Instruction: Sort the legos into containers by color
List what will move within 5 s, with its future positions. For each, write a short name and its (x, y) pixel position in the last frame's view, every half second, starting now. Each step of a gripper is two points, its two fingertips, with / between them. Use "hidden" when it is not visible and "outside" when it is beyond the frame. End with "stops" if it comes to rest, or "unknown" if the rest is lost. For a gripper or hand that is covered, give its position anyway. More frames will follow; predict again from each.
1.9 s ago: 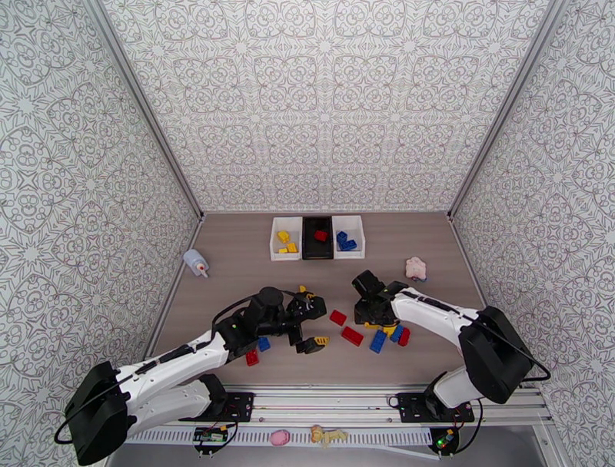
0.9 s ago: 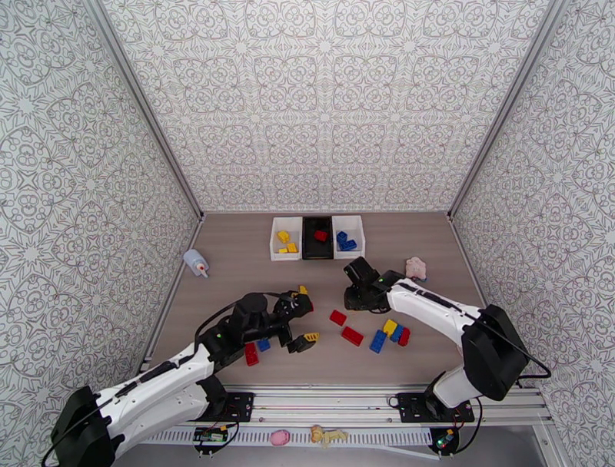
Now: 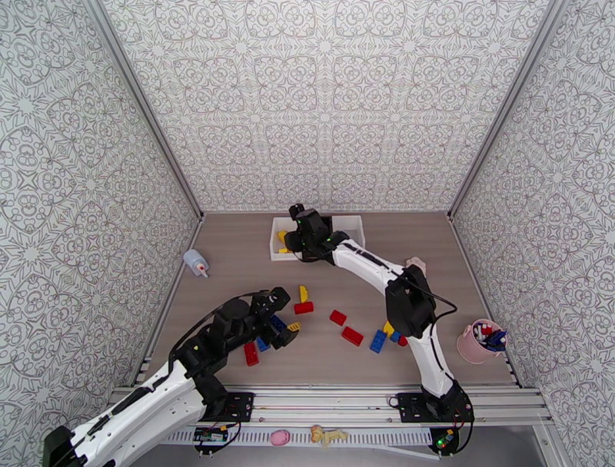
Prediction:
long red lego brick: (304, 307) (304, 307) (304, 307) (304, 307) (304, 307) (304, 306) (305, 303) (310, 276) (316, 233) hidden hidden
left gripper: (300, 325)/(282, 293) (299, 325)/(282, 293) (298, 330)/(285, 297) (300, 329)/(290, 298) (303, 321)/(298, 296) (305, 314)/(302, 296) (305, 309)/(302, 295) (311, 282)/(306, 270) (319, 239)/(314, 228) (325, 241)/(315, 221) (318, 266)/(300, 243)
right gripper: (289, 241)/(301, 236) (277, 237)/(289, 233) (288, 243)/(308, 231) (317, 275)/(343, 262) (332, 283)/(359, 272) (336, 284)/(364, 274) (337, 284)/(367, 275) (338, 284)/(367, 275) (337, 284)/(366, 274) (340, 284)/(369, 273) (340, 293)/(367, 281)

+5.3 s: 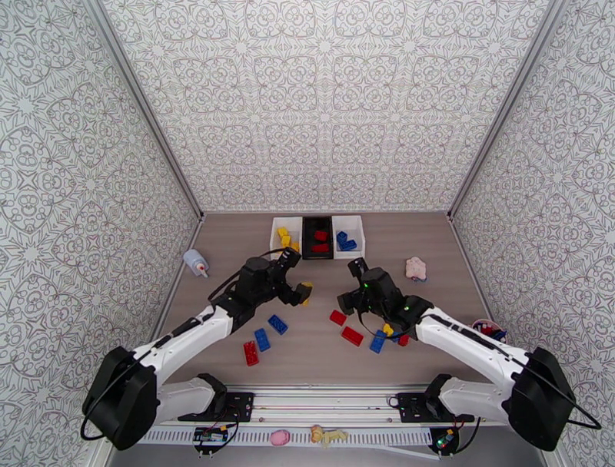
red lego brick: (337, 317) (337, 317) hidden hidden hidden hidden hidden hidden (313, 238) stops
left gripper: (312, 283)/(288, 259) (305, 325)/(285, 285) (305, 336)/(291, 295) (305, 330)/(288, 291) (305, 323)/(285, 288) (306, 316)/(283, 284) (303, 309)/(278, 280) (304, 315)/(282, 283) (306, 331)/(288, 292) (307, 334)/(299, 294) (307, 338)/(299, 296)
right gripper: (339, 300)/(364, 286) (331, 316)/(351, 301) (331, 323)/(344, 311) (326, 302)/(339, 291) (321, 281)/(333, 271) (316, 259)/(328, 251) (310, 243)/(321, 235) (309, 239)/(328, 229) (331, 263)/(355, 254) (349, 291)/(373, 282) (342, 336)/(363, 322)

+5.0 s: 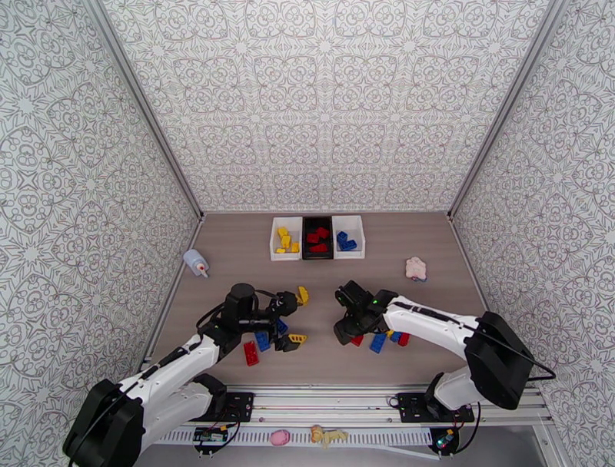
long red lego brick: (353, 335) (354, 335) (356, 335) hidden hidden hidden hidden (322, 236) stops
left gripper: (307, 338)/(299, 296) (307, 338)/(299, 296) (306, 333)/(295, 293) (305, 319)/(287, 285) (305, 308)/(280, 278) (305, 304)/(280, 276) (303, 303)/(276, 280) (290, 316)/(259, 303) (275, 335)/(244, 327) (265, 350)/(237, 344) (264, 353)/(238, 351)
right gripper: (342, 336)/(363, 322) (347, 338)/(362, 327) (344, 323)/(355, 315) (329, 284)/(340, 277) (316, 251)/(328, 244) (312, 242)/(328, 234) (310, 239)/(330, 228) (315, 260)/(337, 240) (315, 285)/(333, 259) (313, 299)/(327, 270) (312, 302)/(326, 272)

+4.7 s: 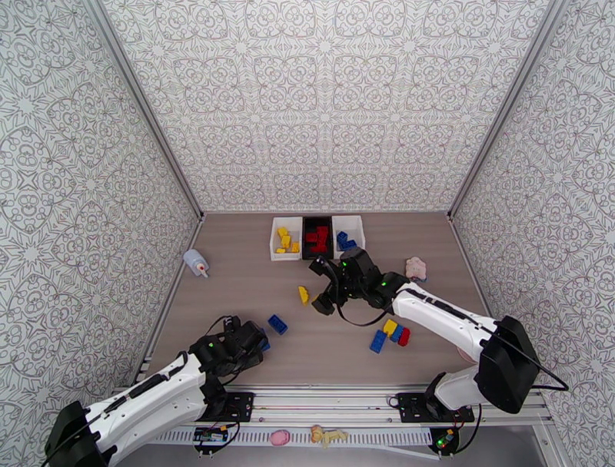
long red lego brick: hidden (255, 354) (253, 354) (250, 355) (250, 356) hidden (294, 247) (305, 234) (314, 227) (317, 232) (318, 233)
left gripper: (262, 355)/(236, 350) (264, 353)/(238, 353) (261, 351)/(240, 355) (257, 351)/(242, 357) (256, 346)/(245, 352) (258, 332)/(247, 335) (288, 272)/(277, 272) (311, 235)/(300, 233) (321, 232)/(306, 225) (327, 243)/(303, 228) (334, 279)/(312, 249)
right gripper: (312, 302)/(326, 272) (312, 302)/(326, 272) (312, 302)/(326, 272) (312, 302)/(326, 272) (313, 300)/(327, 271) (313, 296)/(330, 268) (324, 285)/(346, 263) (331, 278)/(356, 260) (341, 278)/(368, 264) (356, 281)/(385, 272) (368, 300)/(396, 298)

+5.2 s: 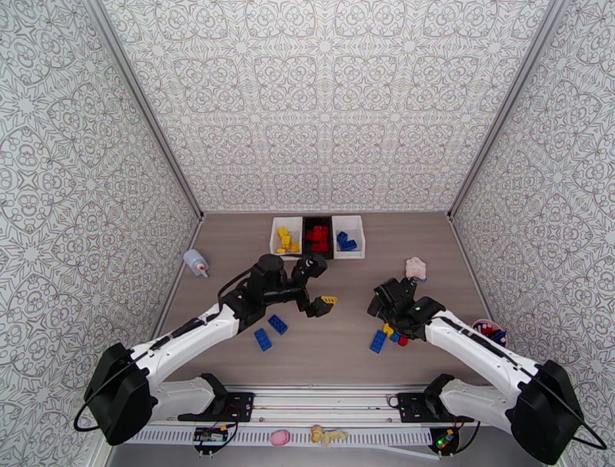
long blue lego brick: (378, 341) (358, 356) (339, 368) (329, 374) (329, 374) hidden hidden hidden (348, 256) (351, 229) (346, 232)
square yellow lego brick: (390, 327) hidden hidden (383, 315) stops
left gripper: (337, 300)/(318, 263) (332, 315)/(316, 277) (327, 323)/(312, 283) (310, 299)/(292, 273) (300, 284)/(279, 268) (299, 284)/(278, 268) (301, 291)/(279, 270) (305, 298)/(281, 273) (308, 303)/(283, 275) (310, 305)/(285, 276) (313, 309)/(290, 277)
right gripper: (372, 312)/(400, 312) (367, 323)/(394, 327) (356, 332)/(382, 335) (330, 358)/(351, 342) (325, 380)/(332, 357) (326, 380)/(329, 365) (331, 345)/(337, 333) (336, 302)/(348, 291) (341, 262)/(355, 253) (344, 233)/(357, 227) (345, 233)/(366, 228)

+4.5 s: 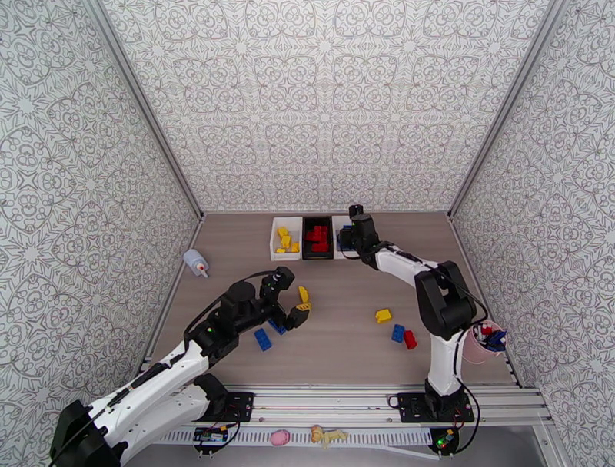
square yellow lego brick: (383, 315) (383, 315) (383, 315) (383, 315) (383, 315) hidden hidden hidden hidden hidden (284, 236)
left gripper: (310, 305)/(285, 276) (313, 309)/(290, 277) (316, 318)/(296, 282) (318, 330)/(305, 288) (319, 335)/(307, 290) (314, 331)/(299, 289) (307, 326)/(289, 288) (301, 319)/(279, 287) (296, 311)/(270, 287) (291, 302)/(260, 287) (288, 297)/(255, 286)
right gripper: (344, 233)/(357, 227) (345, 233)/(366, 228) (350, 243)/(377, 238) (365, 289)/(391, 284) (371, 313)/(394, 308) (361, 301)/(380, 296) (348, 282)/(363, 276) (333, 265)/(347, 259) (315, 254)/(332, 245) (297, 242)/(317, 230) (286, 235)/(308, 222)

